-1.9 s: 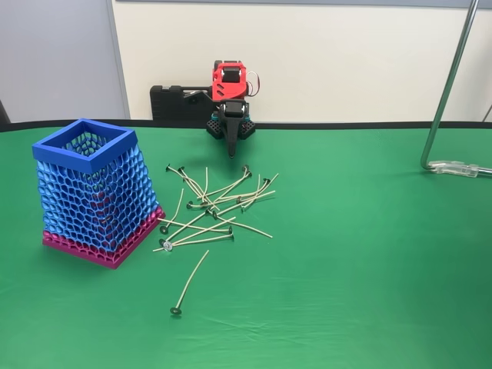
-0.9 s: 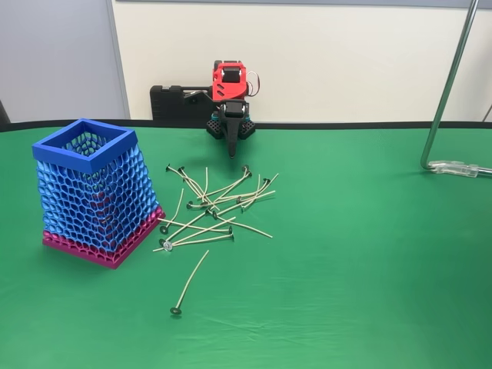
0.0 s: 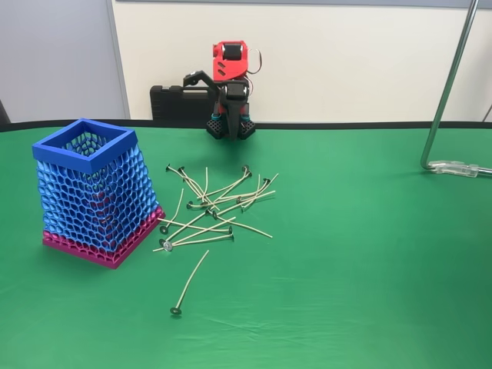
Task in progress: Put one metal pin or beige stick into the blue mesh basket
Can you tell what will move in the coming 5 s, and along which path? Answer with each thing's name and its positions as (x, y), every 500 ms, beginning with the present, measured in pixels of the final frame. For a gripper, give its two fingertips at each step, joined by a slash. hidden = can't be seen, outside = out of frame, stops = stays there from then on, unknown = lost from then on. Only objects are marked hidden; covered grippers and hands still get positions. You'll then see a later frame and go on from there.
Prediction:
gripper: (234, 142)/(234, 142) (240, 138)/(240, 138) (242, 148)/(242, 148) (243, 157)/(243, 158) (245, 158)/(246, 162) (245, 160)/(246, 163) (245, 163)/(246, 167) (243, 165)/(245, 169) (243, 165)/(243, 167) (241, 165)/(241, 165) (240, 162)/(240, 162)

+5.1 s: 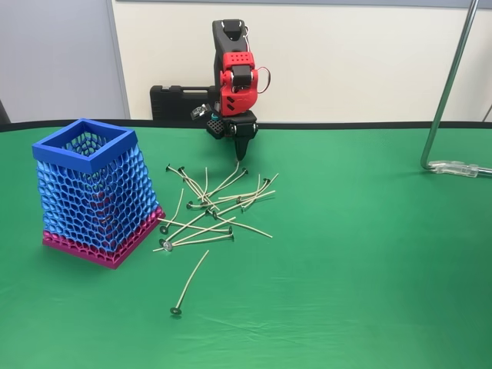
beige stick with metal base: (228, 178) (228, 169) (219, 137) (183, 82) (147, 27) (107, 10) (56, 36) (47, 53) (30, 154) (29, 292) (35, 281)
gripper: (240, 161)/(240, 161) (242, 153)/(242, 153) (235, 130)/(235, 130) (213, 90)/(213, 90) (175, 59)/(175, 59) (123, 36)/(123, 36) (94, 73)/(94, 72) (84, 97)/(84, 97) (84, 99)/(83, 97) (75, 91)/(72, 82) (113, 93)/(113, 93)

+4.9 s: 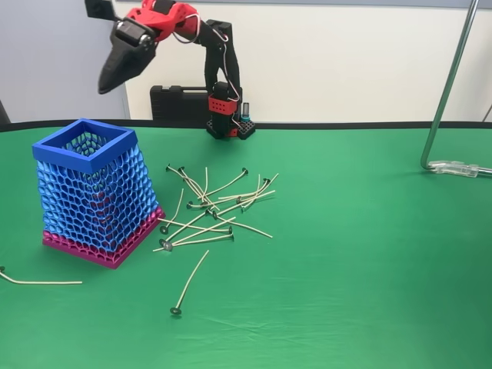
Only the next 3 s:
gripper: (98, 92)/(98, 92) (192, 117)/(192, 117) (227, 130)/(227, 130) (234, 152)/(234, 152) (233, 157)/(233, 157) stops

